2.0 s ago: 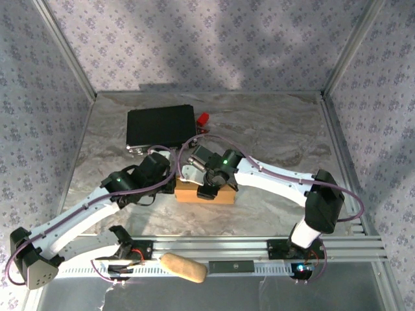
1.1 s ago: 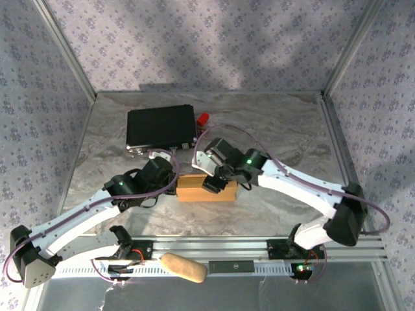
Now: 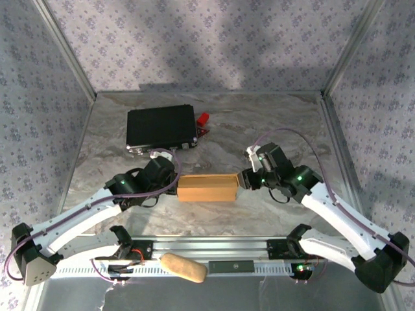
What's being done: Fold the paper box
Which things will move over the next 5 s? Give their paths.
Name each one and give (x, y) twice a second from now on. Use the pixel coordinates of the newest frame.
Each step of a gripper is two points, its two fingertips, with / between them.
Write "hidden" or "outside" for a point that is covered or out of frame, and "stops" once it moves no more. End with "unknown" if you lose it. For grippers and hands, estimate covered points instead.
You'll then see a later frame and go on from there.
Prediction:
robot's right gripper: (240, 178)/(248, 174) (241, 176)/(248, 174) (241, 177)/(246, 175) (240, 177)/(241, 177) (238, 175)/(239, 175) (237, 175)/(237, 175) stops

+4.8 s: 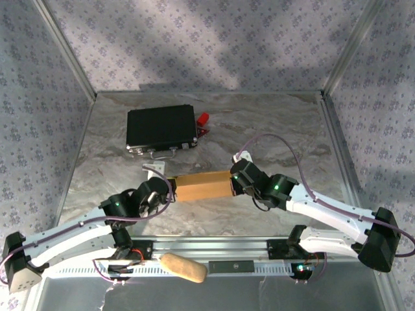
robot's left gripper: (174, 181)/(174, 181) (174, 180)/(174, 180) (174, 181)/(174, 181) (174, 181)/(174, 181) (173, 181)/(174, 181) (166, 184)/(178, 184) (159, 182)/(171, 176) (164, 182)/(175, 174) (170, 183)/(177, 176) (172, 182)/(176, 178) (169, 184)/(173, 179)
robot's right gripper: (235, 177)/(236, 177) (234, 179)/(245, 178) (231, 172)/(241, 184) (231, 168)/(234, 184) (231, 170)/(233, 180) stops

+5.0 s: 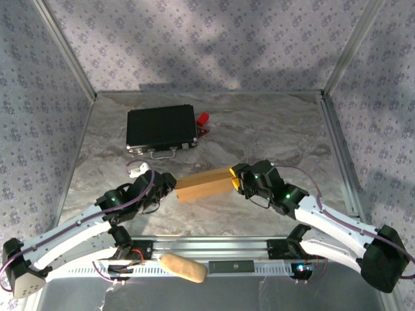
robot's left gripper: (169, 184)/(173, 179) (169, 181)/(174, 177) (173, 180)/(176, 178) (174, 180)/(175, 179) (168, 185)/(174, 180) (167, 184)/(176, 180) (174, 190)/(181, 182) (173, 190)/(177, 170) (176, 189)/(178, 175) (176, 187)/(177, 180) (175, 186)/(175, 183)

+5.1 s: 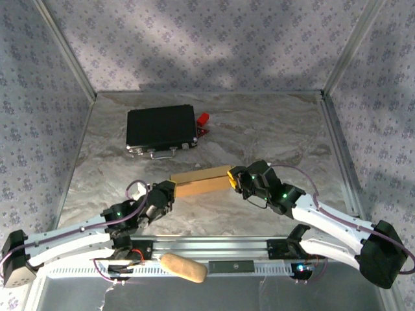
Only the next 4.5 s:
brown cardboard box: (201, 181) (200, 181) (202, 180) (205, 192) (204, 194) stops
robot's left gripper: (175, 186)/(175, 184) (174, 185)/(174, 184) (161, 184)/(162, 169) (170, 188)/(177, 177) (169, 187)/(178, 178) (124, 171)/(146, 161) (109, 170)/(134, 166) (111, 158)/(134, 155) (109, 156)/(132, 152) (115, 159)/(136, 155)
robot's right gripper: (230, 173)/(231, 178) (230, 175)/(230, 177) (231, 175)/(231, 176) (235, 188)/(236, 189) (242, 200)/(245, 204) (265, 157)/(285, 171) (278, 157)/(302, 161) (281, 144)/(304, 147) (276, 151)/(298, 152) (277, 149)/(298, 150)

